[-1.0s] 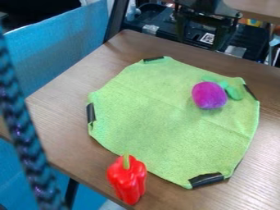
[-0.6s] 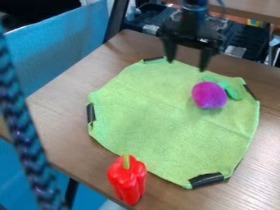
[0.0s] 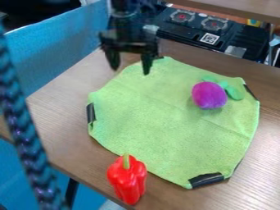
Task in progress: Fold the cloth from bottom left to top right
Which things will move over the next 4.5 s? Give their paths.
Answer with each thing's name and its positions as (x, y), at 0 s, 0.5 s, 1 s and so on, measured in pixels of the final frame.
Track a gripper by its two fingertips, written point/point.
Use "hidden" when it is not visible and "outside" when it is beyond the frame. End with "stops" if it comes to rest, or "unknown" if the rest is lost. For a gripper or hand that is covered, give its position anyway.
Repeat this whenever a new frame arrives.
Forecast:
green cloth: (173, 121) (173, 121) (173, 121) (173, 121) (173, 121) (177, 121) (187, 120) (199, 117) (211, 104) (216, 102)
black robot gripper: (115, 71)/(146, 75) (90, 98)/(122, 97) (80, 110)/(112, 106) (76, 113)/(107, 110) (77, 116)/(101, 114) (93, 109)/(104, 108) (123, 93)/(128, 93) (169, 76)/(174, 77) (225, 65)/(234, 67) (238, 72)/(245, 75)

